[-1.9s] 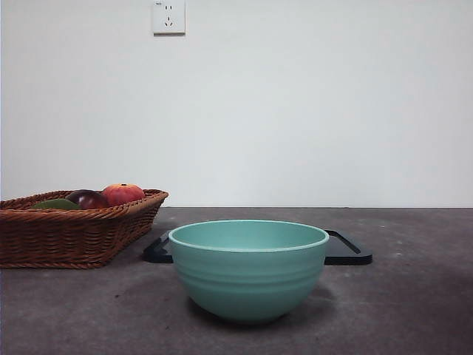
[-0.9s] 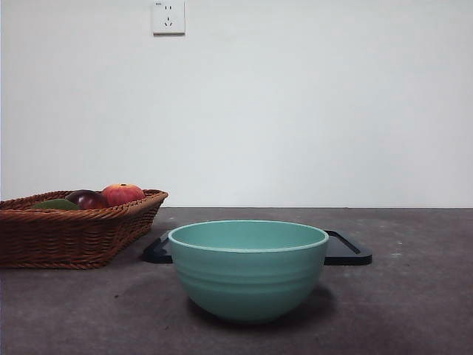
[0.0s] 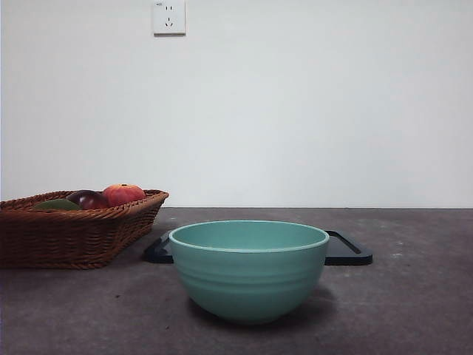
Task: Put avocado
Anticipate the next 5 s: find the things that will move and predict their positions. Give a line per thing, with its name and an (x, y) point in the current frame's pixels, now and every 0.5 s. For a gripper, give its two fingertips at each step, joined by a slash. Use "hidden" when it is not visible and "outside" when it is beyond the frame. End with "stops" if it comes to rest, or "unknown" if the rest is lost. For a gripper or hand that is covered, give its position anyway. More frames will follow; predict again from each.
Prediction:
green avocado: (55, 220) (55, 220) (55, 220) (55, 220) (55, 220) (55, 220) (73, 181) (119, 105) (222, 185) (246, 255) (251, 262)
left gripper: outside outside outside outside (7, 201)/(84, 191) (21, 239)/(86, 233) (49, 201)/(98, 196) (101, 123)/(155, 116) (201, 206)/(263, 199) (216, 276)/(281, 273) (214, 250)/(289, 242)

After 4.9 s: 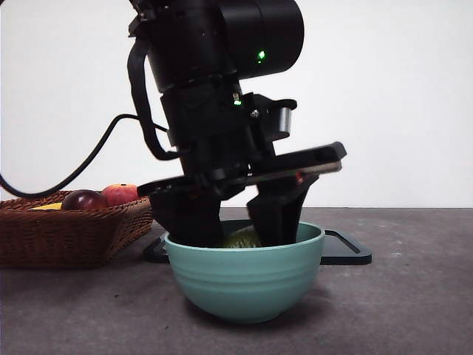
green avocado: (249, 262) (255, 263) (256, 263) (256, 263) (256, 263) (256, 263) (254, 259) (256, 223) (252, 204) (254, 220) (257, 222)
teal bowl: (245, 270) (247, 271) (248, 271) (248, 271) (248, 271) (248, 271) (248, 267) (248, 228) (249, 205) (250, 222) (252, 223)
left gripper: (214, 283)/(281, 280) (214, 170)/(310, 149) (66, 29)/(137, 6) outside outside outside outside outside outside outside outside
right gripper: outside outside outside outside outside (288, 242)/(375, 254) (303, 256)/(323, 258) (298, 214)/(306, 215) (285, 201)/(290, 202) (299, 166)/(324, 169) (326, 70)/(391, 74)

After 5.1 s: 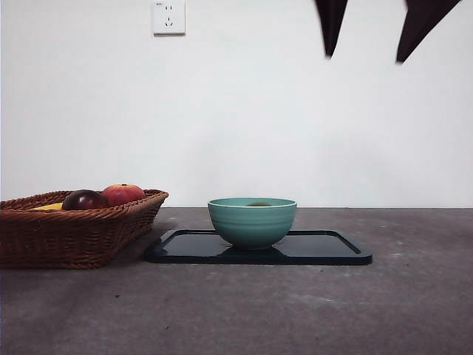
right gripper: (329, 58)/(399, 63) (373, 0)/(433, 4) outside outside outside outside outside outside outside outside outside

